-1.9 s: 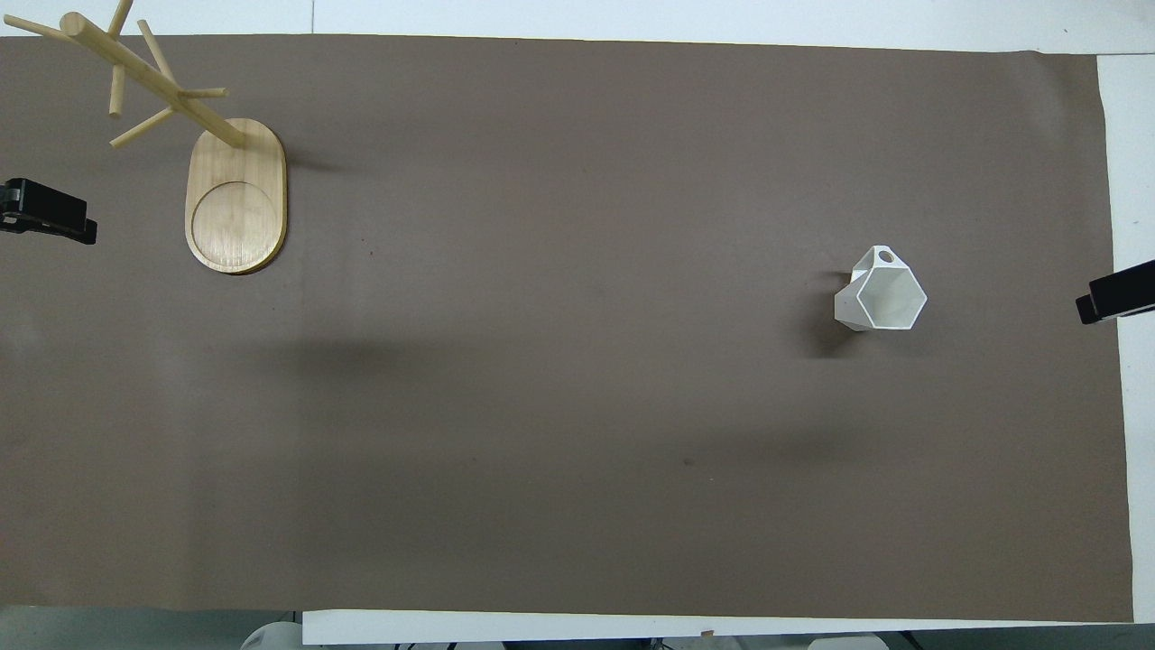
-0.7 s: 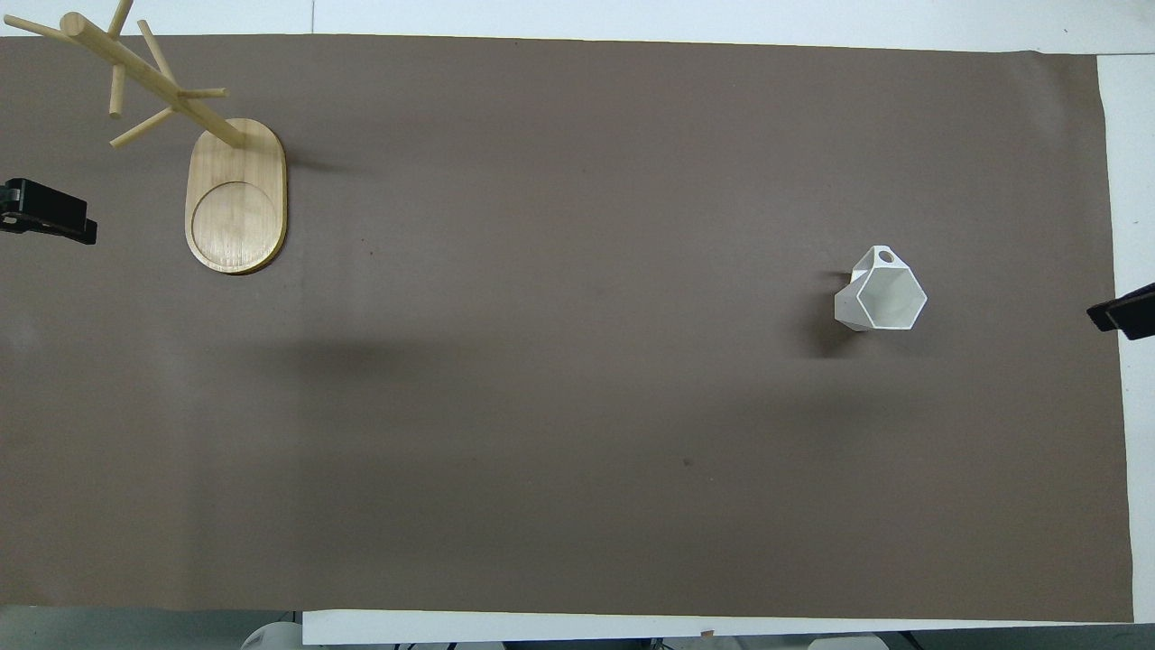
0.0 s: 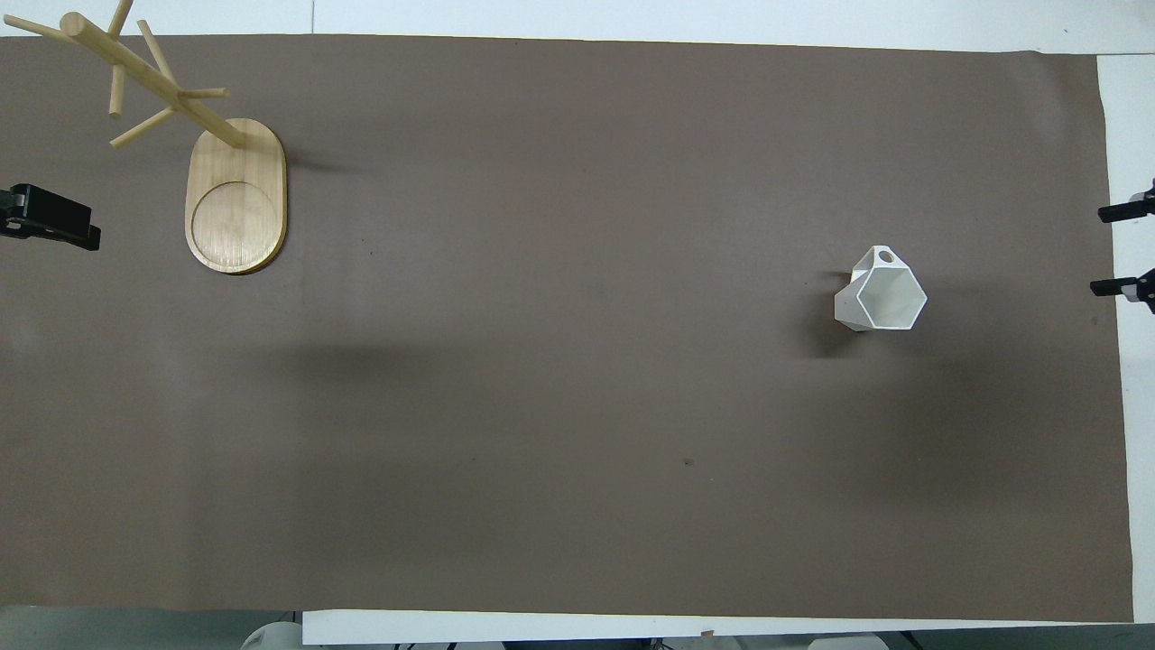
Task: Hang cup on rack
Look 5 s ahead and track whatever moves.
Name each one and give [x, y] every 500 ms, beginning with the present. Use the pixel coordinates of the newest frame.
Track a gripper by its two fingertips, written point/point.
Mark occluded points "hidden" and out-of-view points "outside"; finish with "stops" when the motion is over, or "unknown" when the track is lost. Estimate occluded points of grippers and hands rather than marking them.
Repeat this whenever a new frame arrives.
white faceted cup: [881, 292] [881, 292] [881, 292] [881, 292] [881, 292] [873, 297] [799, 264] [680, 215] [583, 205] [561, 210] [561, 210]
robot's left gripper: [85, 238]/outside [78, 237]/outside [76, 232]/outside [79, 230]/outside [82, 230]/outside [82, 230]/outside [130, 223]/[31, 223] [387, 175]/[299, 187] [498, 154]/[423, 177] [532, 175]/[454, 195] [549, 224]/[480, 239]
robot's right gripper: [1096, 217]/[1090, 285] [961, 266]/[966, 331] [902, 282]/[905, 346] [873, 273]/[877, 337] [865, 274]/[869, 338] [845, 279]/[850, 341] [782, 260]/[788, 313] [648, 208]/[645, 263] [575, 191]/[562, 252] [553, 201]/[539, 261] [558, 200]/[543, 259]

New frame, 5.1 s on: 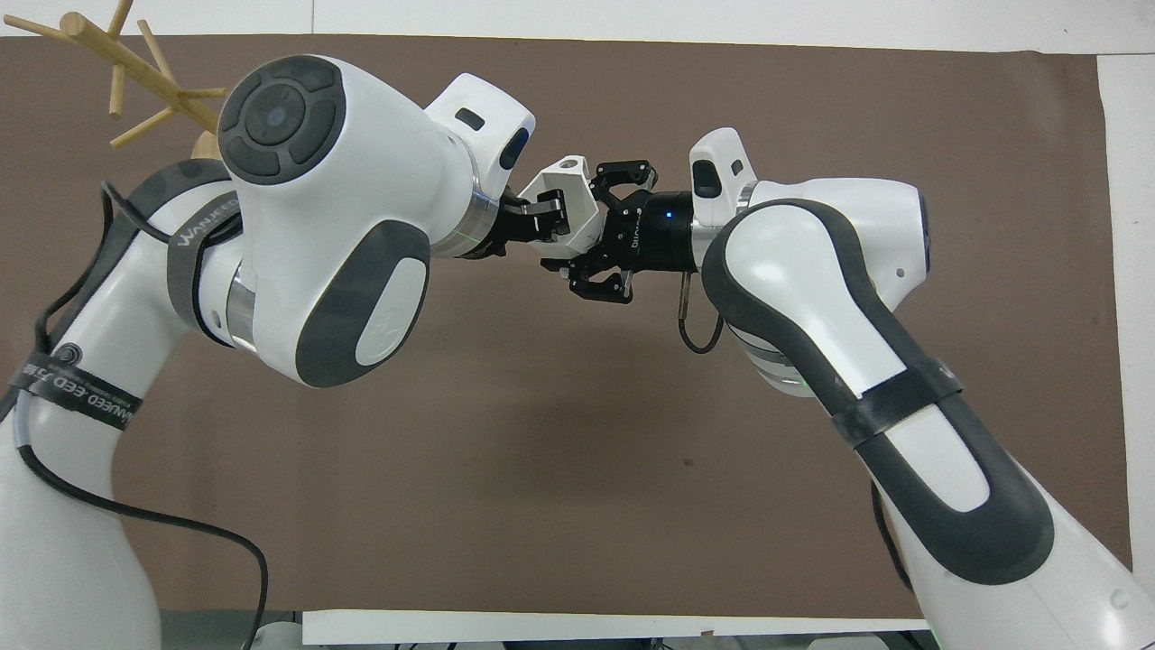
white faceted cup: [561, 209] [565, 205] [556, 191] [504, 151] [387, 135] [315, 95] [296, 92] [274, 109] [234, 125] stops
robot's left gripper: [547, 232]/[499, 243] [534, 225]/[527, 227] [520, 204]/[516, 205] [482, 170]/[478, 172] [349, 159]/[347, 162] [299, 116]/[298, 118] [278, 118]/[277, 121] [258, 134]/[257, 137] [215, 151]/[214, 154] [214, 185]/[197, 229] [187, 259]/[120, 295]
robot's right gripper: [558, 200]/[544, 260] [561, 197]/[545, 256] [584, 186]/[566, 260] [740, 196]/[739, 270] [965, 202]/[948, 271] [1152, 245]/[1072, 286] outside/[1113, 298] outside/[1100, 305] stops

